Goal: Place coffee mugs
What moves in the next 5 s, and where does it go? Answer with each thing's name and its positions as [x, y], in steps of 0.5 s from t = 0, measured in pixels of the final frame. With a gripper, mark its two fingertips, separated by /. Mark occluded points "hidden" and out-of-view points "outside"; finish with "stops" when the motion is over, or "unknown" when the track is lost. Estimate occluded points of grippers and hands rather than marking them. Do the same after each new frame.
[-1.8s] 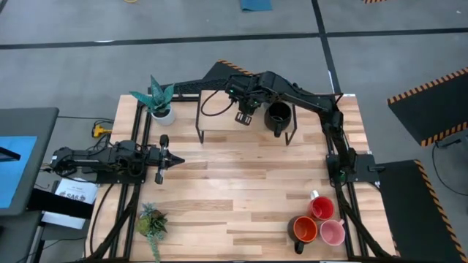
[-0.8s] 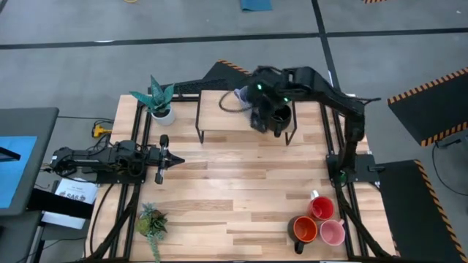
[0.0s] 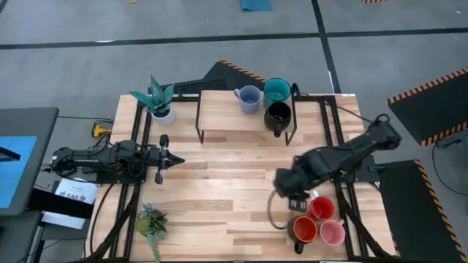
red mug with white handle: [320, 207] [321, 207] [321, 207] [323, 208] [326, 209] [327, 209] [325, 205] [315, 193] [271, 186] [241, 135] [246, 121]
right gripper: [290, 183]/[296, 190] [303, 192]/[310, 199] [316, 202]/[324, 208] [323, 206]/[330, 211] [327, 206]/[331, 210] [329, 207]/[331, 209] [327, 203]/[329, 205] [319, 192]/[321, 194] [279, 183]/[281, 186] [250, 133]/[251, 136] [254, 118]/[255, 121]

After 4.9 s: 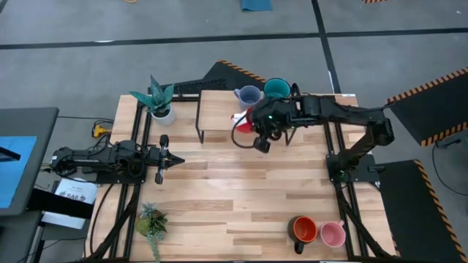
right gripper: [254, 119]/[254, 122] [254, 117]/[255, 120] [256, 114]/[257, 117] [256, 113]/[257, 116] [254, 112]/[259, 117] [254, 105]/[260, 112] [256, 123]/[260, 132] [282, 181]/[288, 188] [295, 207]/[303, 209] [301, 218]/[309, 215] [306, 224]/[312, 219]

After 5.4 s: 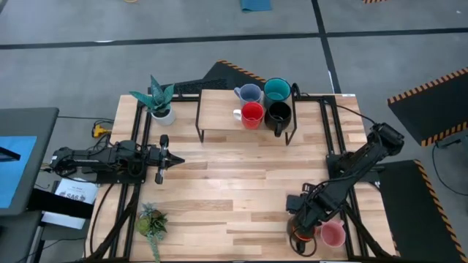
black mug with orange interior: [301, 230] [284, 225] [250, 175] [216, 125] [217, 118] [218, 111] [219, 104] [219, 104] [219, 98] stops
right gripper: [307, 222]/[309, 220] [290, 217]/[292, 216] [260, 167]/[262, 165] [230, 118]/[231, 115] [228, 111]/[230, 109] [227, 104]/[229, 102] [226, 97]/[228, 96] [226, 97]/[228, 96] [224, 93]/[231, 94] [222, 90]/[232, 92] [234, 91]/[243, 95]

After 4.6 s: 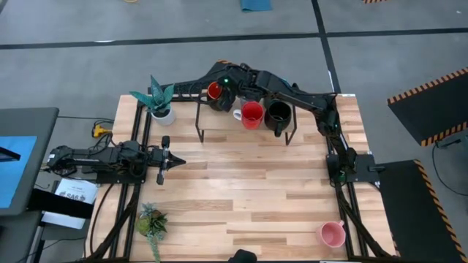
pink mug: [332, 234] [332, 234] [332, 234] [332, 234] hidden hidden hidden hidden hidden hidden [206, 147]
right gripper: [222, 90]/[233, 92] [237, 91]/[246, 96] [251, 134]/[257, 140] [289, 181]/[297, 186] [316, 202]/[325, 206] [325, 216]/[333, 220] [333, 230]/[341, 235] [334, 231]/[337, 233] [321, 231]/[324, 234] [281, 200]/[283, 202] [234, 160]/[235, 163]

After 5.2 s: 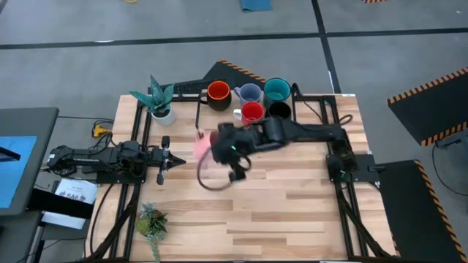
pink mug: [206, 147] [215, 125] [223, 119] [223, 118] stops
right gripper: [216, 145]/[216, 148] [223, 124]/[224, 126] [230, 119]/[230, 121] [230, 118]/[230, 120] [229, 117]/[230, 119] [228, 115]/[230, 118] [227, 113]/[231, 118] [227, 112]/[233, 119] [241, 112]/[246, 120] [266, 130]/[268, 136] [285, 159]/[286, 161]

